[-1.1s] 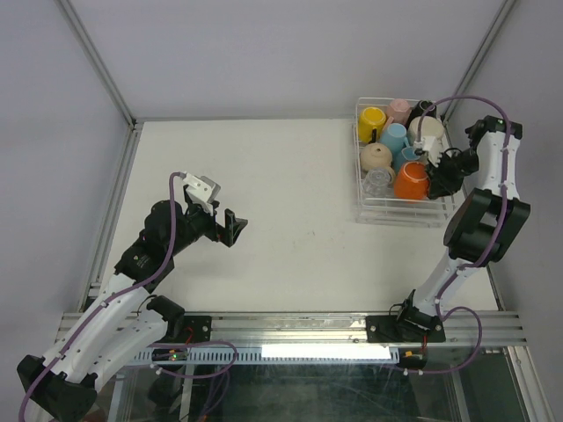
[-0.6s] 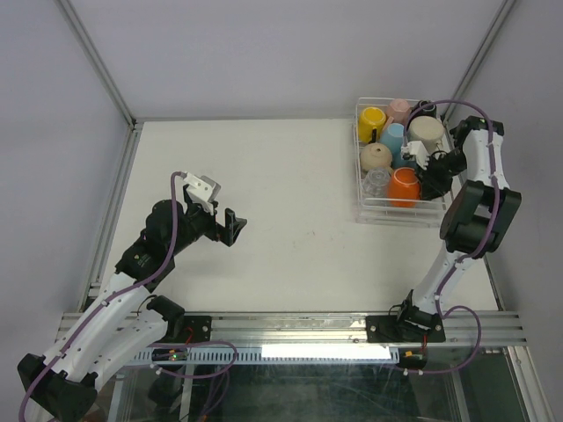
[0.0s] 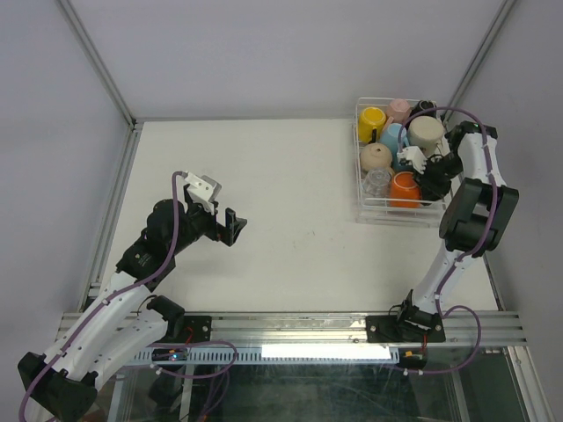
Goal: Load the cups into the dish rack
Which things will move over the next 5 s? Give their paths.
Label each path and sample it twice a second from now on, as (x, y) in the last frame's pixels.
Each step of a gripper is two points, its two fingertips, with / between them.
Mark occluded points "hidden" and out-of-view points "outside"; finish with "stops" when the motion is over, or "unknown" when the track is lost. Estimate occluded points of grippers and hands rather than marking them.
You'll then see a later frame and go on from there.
robot's left gripper: (219, 204)/(246, 220) (219, 204)/(246, 220) (219, 204)/(246, 220) (218, 203)/(245, 219) (220, 203)/(246, 221) (230, 175)/(253, 193) (223, 110)/(243, 134) (206, 115)/(226, 144) (207, 117)/(228, 145) stops
robot's right gripper: (423, 203)/(423, 201) (422, 205)/(424, 200) (422, 202)/(426, 190) (425, 198)/(430, 183) (410, 189)/(419, 172) (384, 179)/(407, 157) (403, 142)/(434, 126) (408, 140)/(445, 120) (417, 134)/(455, 122) stops

